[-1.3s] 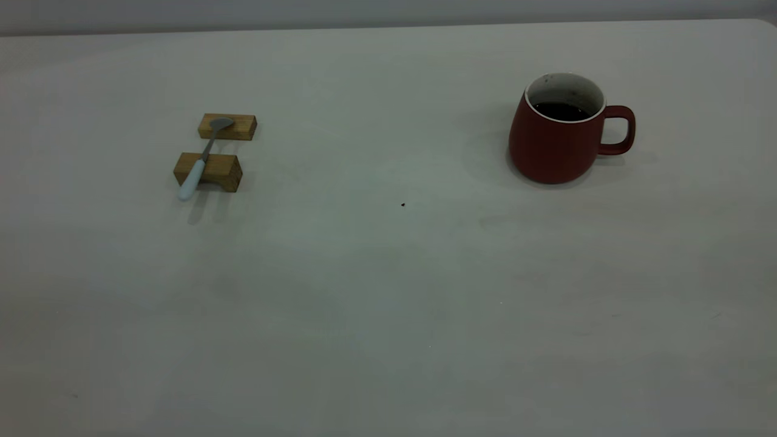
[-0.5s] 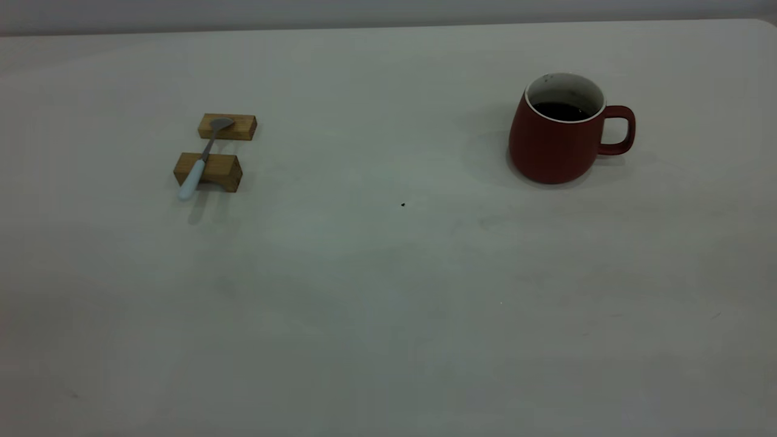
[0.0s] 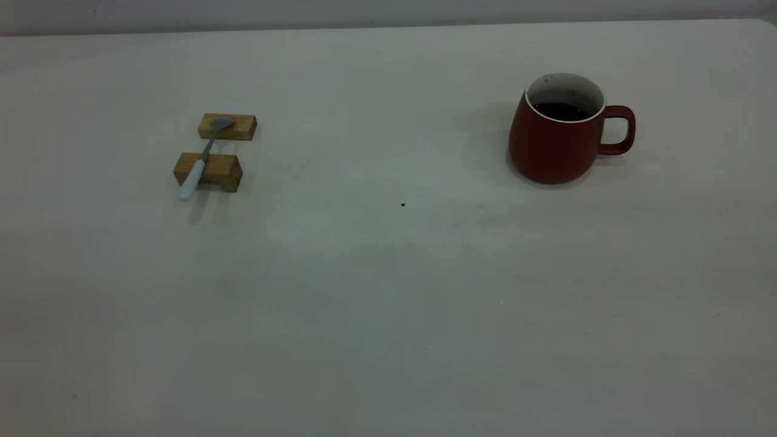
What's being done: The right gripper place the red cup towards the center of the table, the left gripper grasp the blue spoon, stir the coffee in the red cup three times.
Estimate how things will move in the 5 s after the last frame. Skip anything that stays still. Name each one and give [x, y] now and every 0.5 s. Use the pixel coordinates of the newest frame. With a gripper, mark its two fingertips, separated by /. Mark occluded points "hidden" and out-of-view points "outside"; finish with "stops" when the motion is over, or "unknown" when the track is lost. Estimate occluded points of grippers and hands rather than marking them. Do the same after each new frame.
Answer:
red cup with coffee: [566, 129] [566, 129] [566, 129] [566, 129] [566, 129] [566, 129] [551, 125] [440, 131] [393, 134] [381, 135] [381, 135]
robot's right gripper: outside outside outside outside [677, 55]/[709, 29] [649, 131]/[645, 91] [598, 152]/[596, 111] [480, 155]/[477, 114] [423, 143]/[430, 104] [455, 37]/[491, 38] outside

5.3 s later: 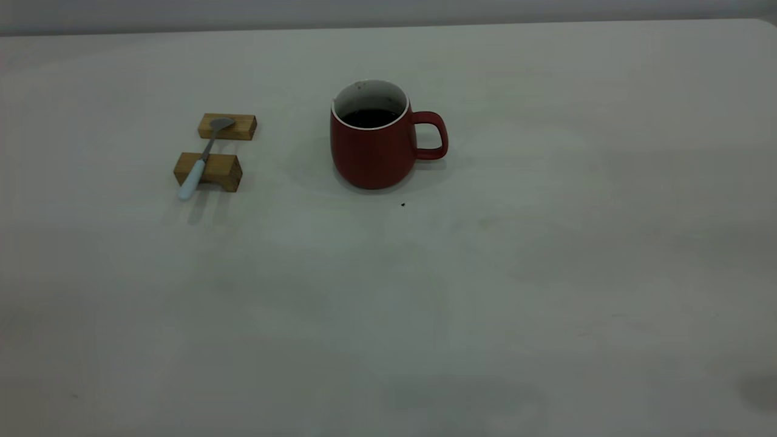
robot's left gripper: outside outside outside outside outside outside [82, 132]/[133, 130] [142, 153]/[188, 152] [155, 185]/[200, 183] [167, 209]/[209, 207] [178, 204]/[205, 203]

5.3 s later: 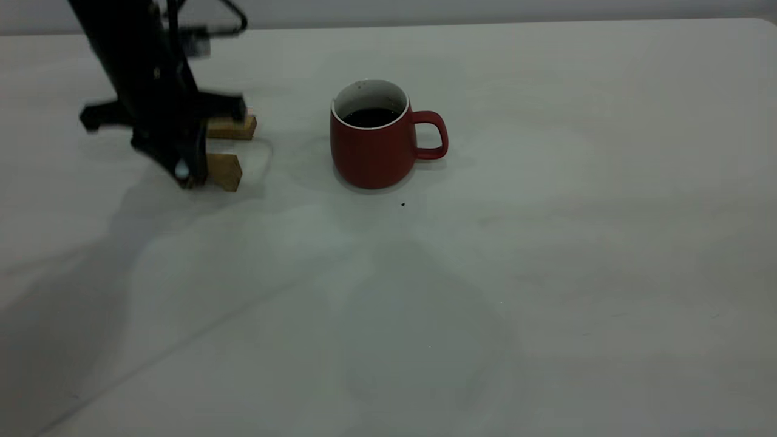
blue-handled spoon: [198, 137] [248, 11] [306, 3] [366, 22] [383, 62] [375, 81] [400, 86] [377, 66] [391, 87] [375, 83] [380, 88]
robot's left gripper: [189, 177]/[202, 177] [275, 38]/[287, 27] outside outside [434, 14]/[428, 8] [423, 48]/[419, 42] [449, 35]/[445, 30] [410, 32]/[407, 27] [446, 57]/[444, 52] [411, 48]/[408, 42] [432, 54]/[430, 48]

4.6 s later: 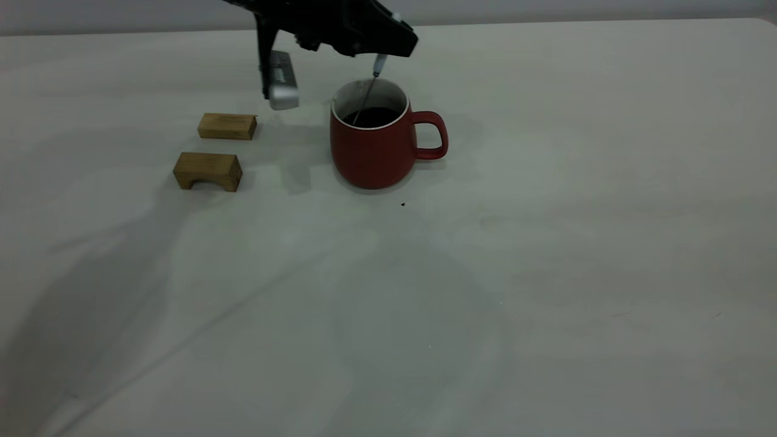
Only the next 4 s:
blue-handled spoon: [373, 81] [381, 89] [390, 97] [397, 103] stops
robot's left gripper: [416, 48]/[413, 42] [432, 54]/[430, 48] [417, 69]/[414, 55] [349, 47]/outside outside outside outside outside outside

